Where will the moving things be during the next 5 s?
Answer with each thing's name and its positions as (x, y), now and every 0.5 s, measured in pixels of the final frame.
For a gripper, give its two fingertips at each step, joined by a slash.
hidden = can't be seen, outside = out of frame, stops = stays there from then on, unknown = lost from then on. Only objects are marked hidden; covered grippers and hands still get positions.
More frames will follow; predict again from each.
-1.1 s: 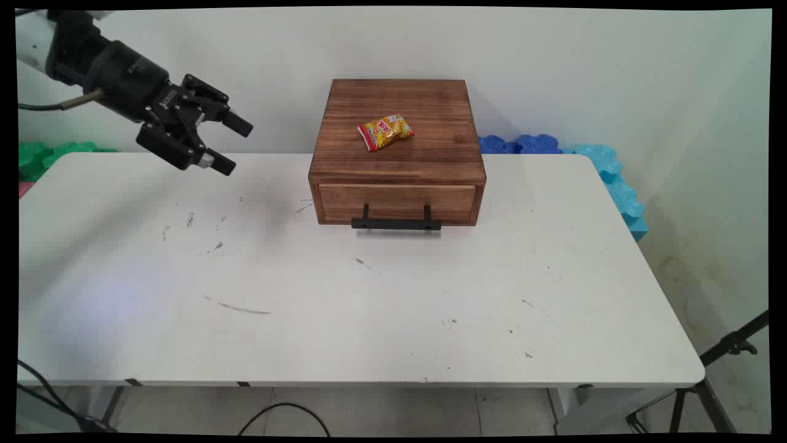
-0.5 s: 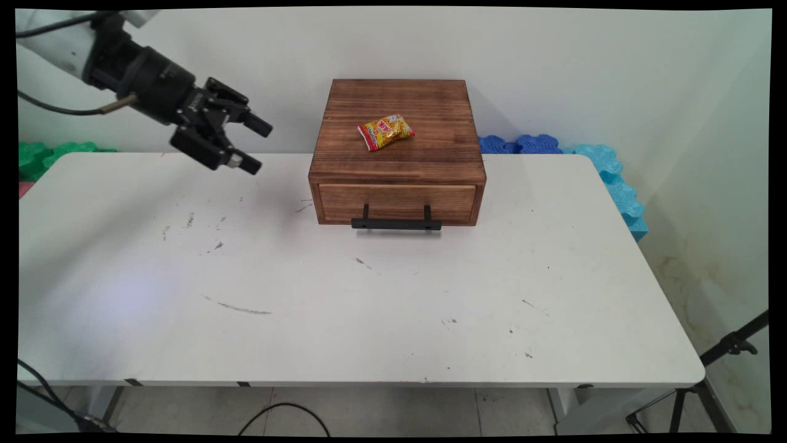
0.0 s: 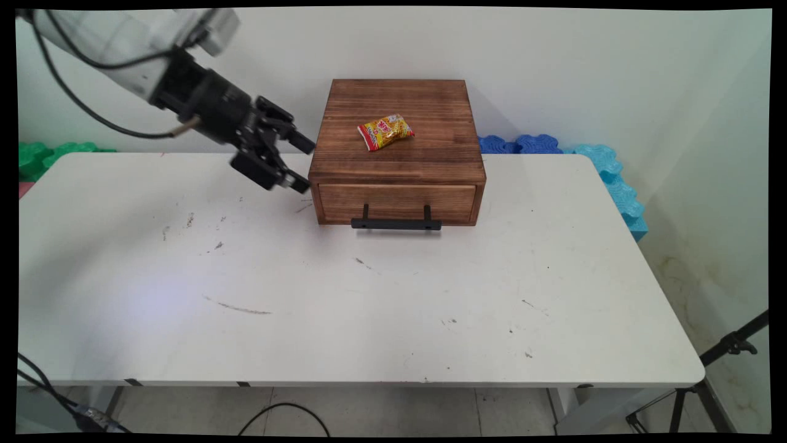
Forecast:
wooden drawer with black handle: (397, 164) (397, 164) (397, 164) (397, 164) (397, 165) (397, 167) (398, 174) (398, 187) (399, 205) (399, 224) (400, 239)
small blue box: hidden hidden hidden hidden hidden hidden hidden (395, 199) (394, 213) (394, 234) (392, 251)
orange snack packet: hidden hidden hidden hidden hidden hidden hidden (414, 185) (415, 197) (415, 215) (416, 230)
black robot gripper: (312, 149)/(306, 188) (349, 172)/(348, 212) (377, 190)/(379, 230) (394, 207)/(399, 245) (399, 218)/(405, 258) (401, 225)/(409, 267) (403, 235)/(411, 278) (401, 254)/(407, 299) (398, 277)/(405, 327) (397, 304)/(404, 357) (396, 325)/(404, 382)

